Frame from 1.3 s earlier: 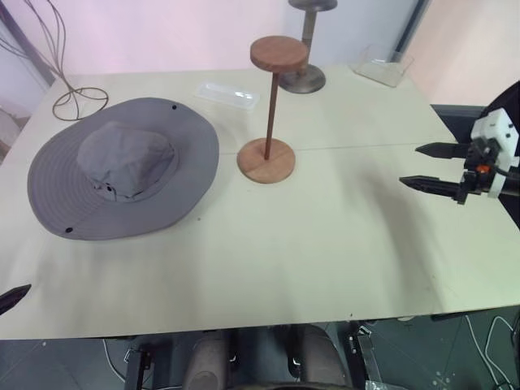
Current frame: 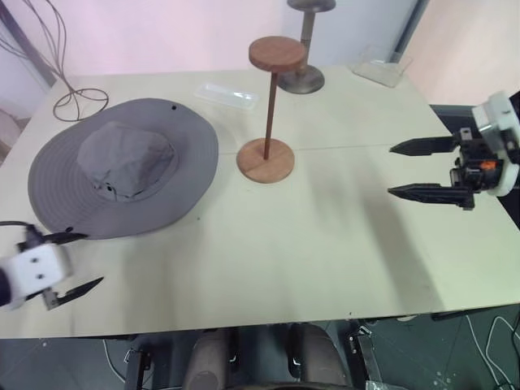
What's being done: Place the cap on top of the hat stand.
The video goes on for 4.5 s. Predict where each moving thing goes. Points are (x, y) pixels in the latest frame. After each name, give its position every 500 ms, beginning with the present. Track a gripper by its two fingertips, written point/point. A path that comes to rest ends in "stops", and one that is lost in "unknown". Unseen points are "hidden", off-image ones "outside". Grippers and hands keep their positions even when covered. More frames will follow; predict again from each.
gray wide-brimmed hat: (124, 167) (130, 162) (139, 148) (178, 92) (276, 29) (304, 57) (294, 113) (299, 119) (293, 119) (288, 119)
left gripper: (89, 236)/(104, 277) (121, 201)/(126, 225) (134, 176)/(134, 184) (137, 119)/(138, 123) outside outside (249, 111)/(247, 115) (249, 142)/(249, 146) (236, 137)/(240, 163) (163, 162)/(180, 197)
right gripper: (389, 150)/(387, 190) (391, 134)/(390, 182) (403, 118)/(397, 169) (438, 95)/(421, 145) (496, 72)/(468, 121) outside outside (514, 106)/(480, 138) (512, 107)/(478, 140) (507, 119)/(474, 154)

